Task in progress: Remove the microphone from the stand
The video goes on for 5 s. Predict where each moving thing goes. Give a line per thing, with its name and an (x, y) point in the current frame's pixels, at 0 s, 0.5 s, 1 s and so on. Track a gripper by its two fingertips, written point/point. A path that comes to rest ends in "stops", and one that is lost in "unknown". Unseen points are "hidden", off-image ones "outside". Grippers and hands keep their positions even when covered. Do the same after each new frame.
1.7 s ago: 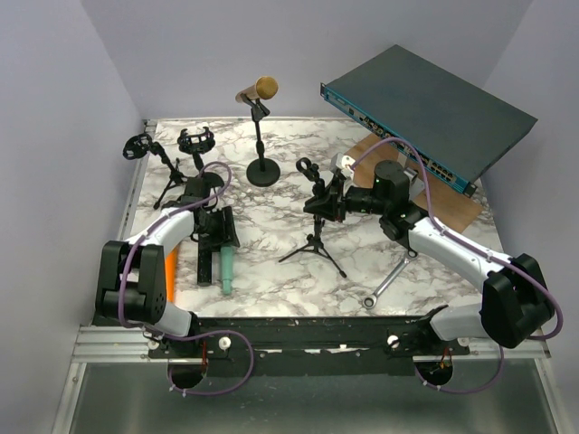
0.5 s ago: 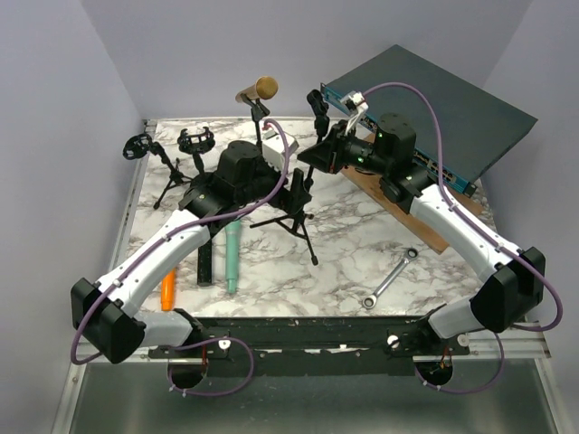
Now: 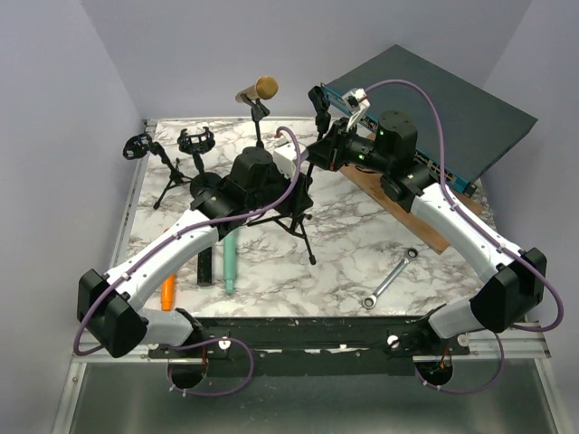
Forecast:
black tripod microphone stand: (307, 184) (299, 185) (291, 187) (290, 191) (293, 196) (293, 195) (292, 189) (290, 190) (290, 199) stops
robot's left gripper: (303, 196)/(313, 203) (308, 205)/(310, 207) (297, 209)/(297, 211) (298, 223)/(297, 226) (301, 227)/(300, 230) (300, 224)/(299, 225) (296, 219)/(295, 220) (294, 221)/(294, 224) (294, 231)/(294, 233) stops
robot's right gripper: (299, 152)/(301, 150) (298, 154)/(308, 148) (304, 189)/(310, 168) (306, 205)/(303, 185) (300, 205)/(298, 199) (298, 197)/(298, 192) (303, 218)/(308, 190) (296, 212)/(297, 187) (295, 218)/(292, 204) (296, 220)/(293, 207) (297, 213)/(296, 211)

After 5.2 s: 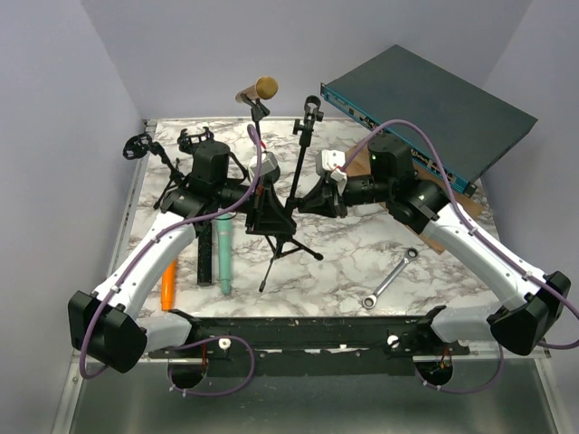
black tripod microphone stand: (292, 196) (293, 194) (294, 193) (297, 186) (292, 191) (289, 199) (284, 202) (282, 206) (285, 210) (288, 214) (291, 216)
robot's left gripper: (297, 227)/(297, 230) (298, 231)/(297, 233) (300, 224)/(299, 226) (303, 213)/(303, 214) (293, 217)/(294, 219) (289, 224)/(290, 226) (288, 217)/(290, 219) (287, 202)/(289, 204) (295, 212)/(296, 215) (297, 224)/(297, 226) (299, 227)/(299, 230)
robot's right gripper: (298, 210)/(298, 204) (298, 215)/(297, 201) (297, 204)/(298, 194) (300, 200)/(313, 171) (319, 153)/(342, 124) (294, 139)/(307, 125) (284, 173)/(291, 161) (297, 181)/(311, 158) (295, 205)/(305, 182) (290, 211)/(295, 193) (290, 214)/(292, 202)

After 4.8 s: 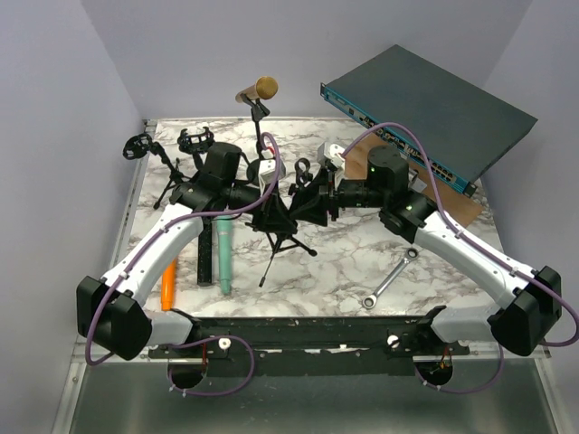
black tripod microphone stand: (289, 217) (293, 213) (298, 207) (305, 190) (301, 184) (302, 177) (305, 174) stops
robot's left gripper: (299, 227)/(299, 230) (299, 227)/(299, 230) (298, 210)/(301, 225) (283, 203)/(289, 218) (266, 209)/(274, 226) (264, 207)/(273, 225) (250, 180)/(266, 195) (233, 167)/(259, 183) (212, 159)/(243, 175) (207, 164)/(238, 179) (213, 157)/(243, 172)
robot's right gripper: (290, 214)/(292, 200) (291, 214)/(292, 202) (295, 197)/(297, 193) (296, 184)/(300, 178) (297, 168)/(301, 164) (298, 157)/(303, 153) (303, 163)/(313, 153) (306, 176)/(327, 155) (285, 189)/(304, 161) (258, 147)/(281, 122) (260, 145)/(282, 126)

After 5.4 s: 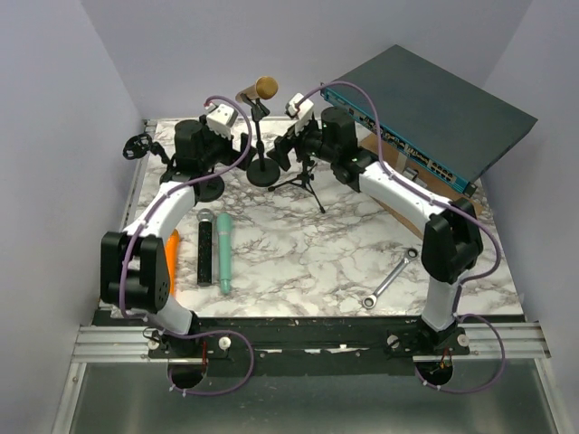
gold microphone: (258, 90) (258, 90) (260, 89) (260, 88) (256, 103) (287, 154) (294, 170) (294, 182) (290, 184) stops
black round-base microphone stand: (261, 148) (261, 148) (260, 150) (258, 152) (259, 164) (281, 216) (285, 224) stops
robot's left gripper: (229, 136)/(255, 149) (244, 120)/(265, 129) (261, 120)/(266, 123) (261, 126)/(263, 127) (259, 133)/(260, 135) (286, 187)/(288, 188) (287, 194)/(291, 197) (278, 192)/(302, 211) (272, 197)/(292, 228) (252, 172)/(268, 214) (284, 161)/(283, 207)
robot's right gripper: (267, 154)/(287, 131) (282, 169)/(301, 144) (290, 185)/(308, 161) (294, 185)/(313, 161) (300, 179)/(321, 152) (328, 182)/(352, 155) (329, 199)/(348, 170) (325, 202)/(340, 173) (324, 207)/(337, 177) (305, 218)/(313, 184) (302, 221)/(308, 186)

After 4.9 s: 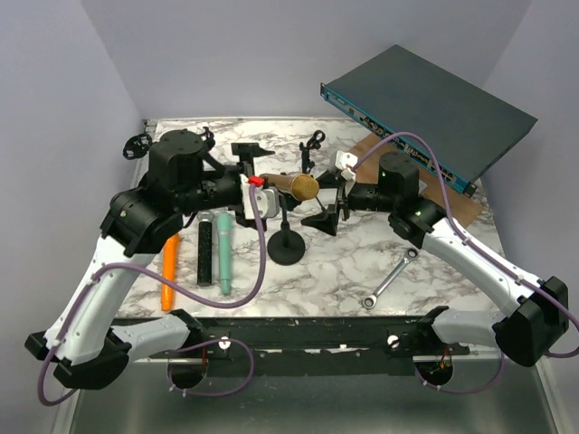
gold microphone: (289, 184) (289, 184) (293, 177) (298, 177) (298, 174) (298, 170) (287, 170) (234, 161) (239, 203) (246, 224) (252, 245)
robot's left gripper: (276, 156)/(280, 203) (298, 163)/(296, 203) (304, 174)/(304, 190) (304, 175)/(307, 190) (303, 169)/(307, 183) (302, 169)/(307, 183) (287, 168)/(292, 182) (241, 157)/(251, 169) (244, 190)/(254, 195) (255, 232)/(264, 232) (253, 240)/(266, 239)
robot's right gripper: (302, 221)/(308, 186) (301, 221)/(308, 187) (296, 220)/(303, 187) (294, 211)/(306, 180) (290, 207)/(301, 182) (293, 201)/(296, 193) (299, 204)/(303, 193) (299, 206)/(307, 186) (298, 214)/(310, 183) (301, 216)/(313, 184) (304, 228)/(315, 196)

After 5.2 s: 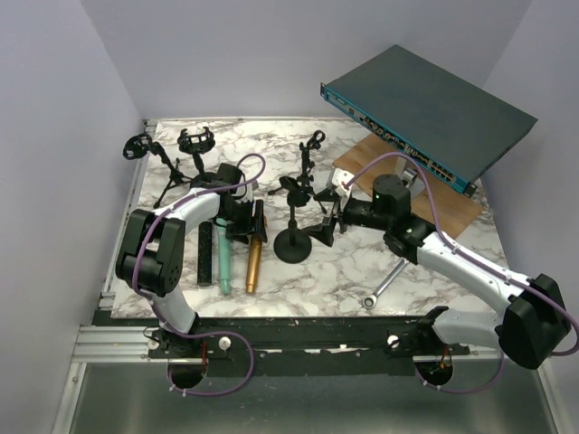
black round-base microphone stand: (292, 224) (292, 224) (291, 207) (289, 194) (288, 195) (287, 196) (286, 195) (286, 192) (284, 193) (282, 191) (283, 184)
robot's left gripper: (250, 241)/(267, 239) (244, 220)/(268, 223) (250, 213)/(270, 226) (281, 205)/(292, 230) (297, 215)/(301, 225) (299, 222)/(300, 226) (296, 226)/(298, 230) (294, 221)/(296, 225) (297, 230)/(297, 234) (294, 220)/(295, 224) (293, 211)/(295, 215)
robot's right gripper: (302, 229)/(313, 198) (286, 223)/(295, 196) (281, 196)/(282, 194) (282, 165)/(283, 163) (281, 169)/(282, 167) (281, 169)/(282, 167) (284, 194)/(292, 176) (279, 197)/(282, 191) (282, 208)/(282, 202) (281, 210)/(284, 188) (276, 189)/(281, 181)

